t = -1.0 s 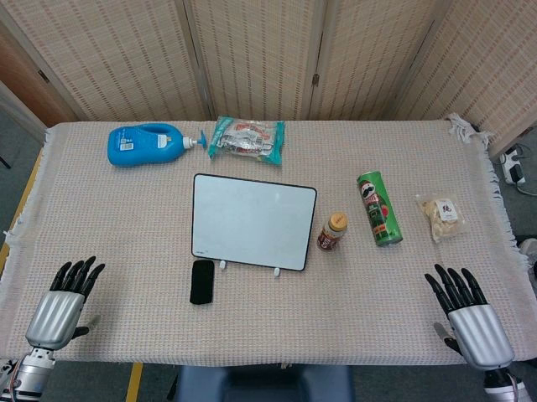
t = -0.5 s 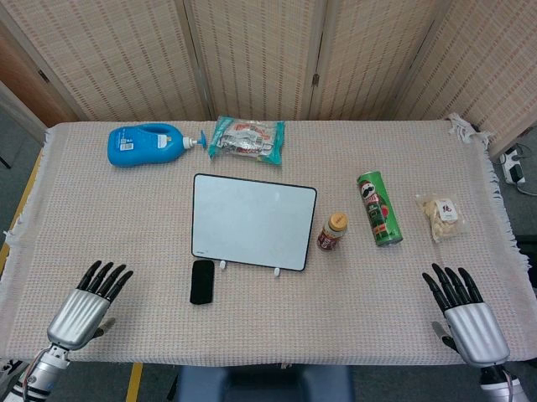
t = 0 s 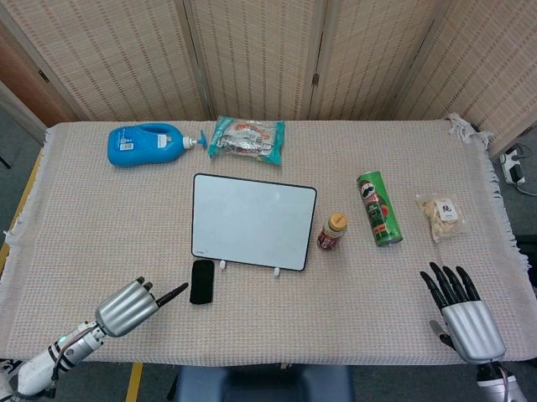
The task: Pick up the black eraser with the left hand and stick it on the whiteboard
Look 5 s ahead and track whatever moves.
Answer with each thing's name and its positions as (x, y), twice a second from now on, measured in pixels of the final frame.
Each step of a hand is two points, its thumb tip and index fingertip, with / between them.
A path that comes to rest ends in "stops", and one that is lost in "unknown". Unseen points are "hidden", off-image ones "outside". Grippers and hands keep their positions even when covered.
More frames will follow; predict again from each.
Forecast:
black eraser: (202, 281) (202, 281) (202, 281) (201, 281) (198, 279) (196, 281) (194, 278) (200, 255) (222, 243) (230, 235) (238, 235)
left robot hand: (148, 308)/(187, 285) (186, 298)/(224, 294) (190, 289)/(221, 287) (191, 284)/(218, 288) (188, 283)/(209, 291) (186, 285)/(209, 296) (182, 282)/(205, 291) (189, 264)/(213, 267) (211, 256)/(236, 250) (222, 251)/(244, 241) (230, 251)/(251, 239)
right robot hand: (440, 336)/(420, 271) (441, 338)/(423, 273) (446, 343)/(431, 278) (449, 346)/(434, 279) (449, 348)/(434, 281) (449, 348)/(433, 281) (446, 347)/(430, 281) (449, 349)/(433, 281) (453, 349)/(437, 282) (455, 351)/(438, 283) (457, 352)/(440, 284)

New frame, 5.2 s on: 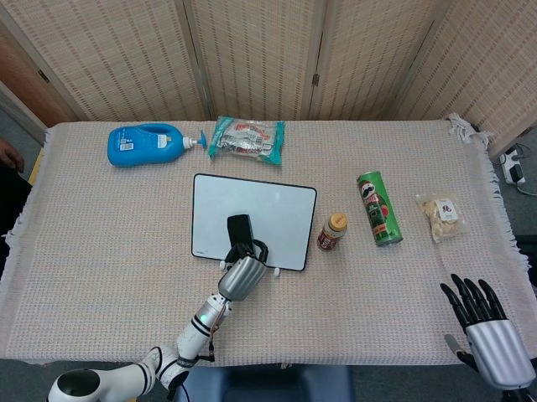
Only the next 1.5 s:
left robot hand: (232, 252)/(253, 240) (232, 254)/(271, 233) (206, 266)/(237, 232) (138, 300)/(160, 237)
right robot hand: (457, 353)/(441, 284) (458, 353)/(441, 285) (454, 350)/(436, 283) (442, 342)/(421, 277)

